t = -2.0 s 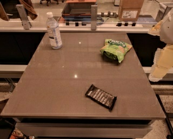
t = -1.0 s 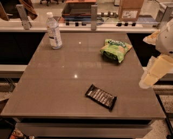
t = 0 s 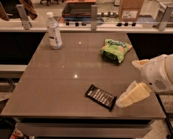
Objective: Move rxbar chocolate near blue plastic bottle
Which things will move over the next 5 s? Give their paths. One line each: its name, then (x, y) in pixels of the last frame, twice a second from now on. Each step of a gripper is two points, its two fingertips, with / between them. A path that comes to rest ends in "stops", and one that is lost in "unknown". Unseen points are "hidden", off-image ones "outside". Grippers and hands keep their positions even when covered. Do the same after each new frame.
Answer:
robot gripper: (118, 104)/(132, 63) (112, 105)/(129, 67) (111, 112)/(129, 72) (110, 118)/(129, 79) (107, 117)/(128, 80) (103, 116)/(126, 80) (97, 112)/(121, 77) (92, 114)/(116, 79) (91, 112)/(112, 81) (90, 107)/(107, 84) (89, 103)/(102, 86)

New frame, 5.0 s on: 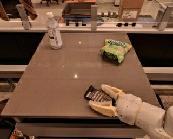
black chocolate rxbar: (99, 98) (99, 98) (98, 98) (98, 90) (98, 81) (91, 70) (82, 58) (74, 52) (68, 49) (61, 46) (59, 47)
robot gripper: (89, 103)/(102, 86) (92, 99)/(98, 88) (91, 99)/(97, 89) (91, 91)/(97, 81) (90, 82)/(96, 72) (84, 71)/(90, 62) (76, 59)/(83, 51) (69, 53)/(75, 46) (63, 50)/(69, 43) (57, 47)/(62, 41) (55, 47)/(60, 41)

